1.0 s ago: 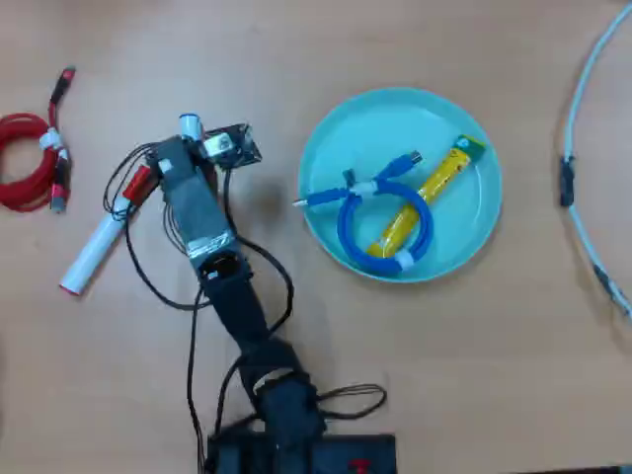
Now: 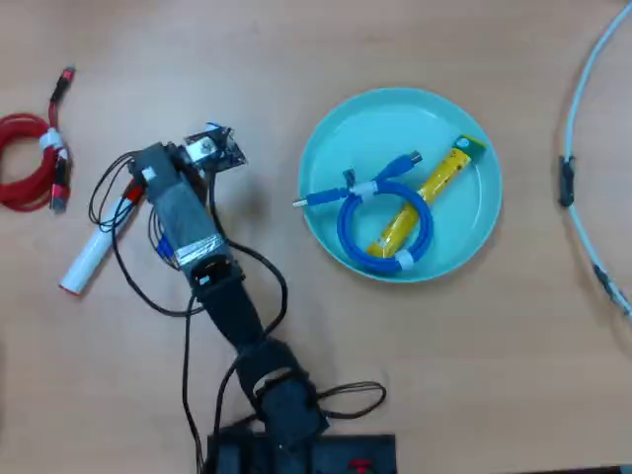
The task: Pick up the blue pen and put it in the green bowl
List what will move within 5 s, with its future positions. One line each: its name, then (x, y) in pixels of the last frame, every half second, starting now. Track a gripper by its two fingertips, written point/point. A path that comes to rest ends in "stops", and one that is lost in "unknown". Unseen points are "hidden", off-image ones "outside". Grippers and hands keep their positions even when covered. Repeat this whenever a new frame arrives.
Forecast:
blue-capped white marker: (188, 190) (194, 191) (194, 168) (205, 159) (281, 148) (351, 149) (415, 158) (416, 164) (426, 177) (424, 184) (424, 184)
gripper: (164, 203)/(178, 207) (164, 192)/(173, 203) (158, 181)/(162, 185) (159, 166)/(162, 170) (221, 139)/(223, 143) (338, 138)/(337, 143) (383, 131)/(382, 135) (379, 139)/(379, 145) (382, 121)/(379, 145) (373, 116)/(369, 155) (370, 125)/(365, 166)

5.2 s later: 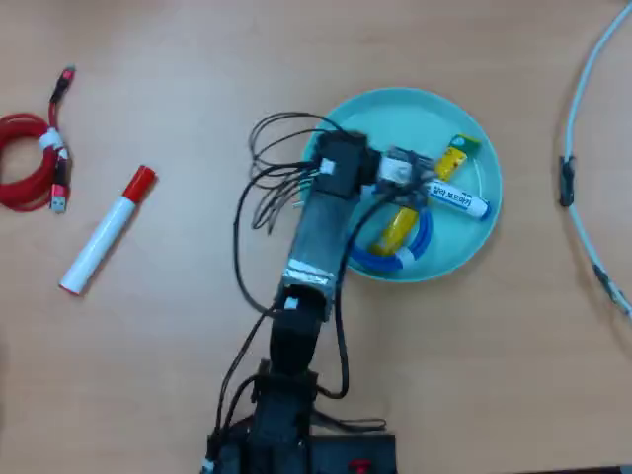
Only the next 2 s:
gripper: (341, 135)/(338, 176) (292, 205)/(293, 245) (278, 253)/(278, 292) (271, 287)/(270, 312) (269, 288)/(269, 311)

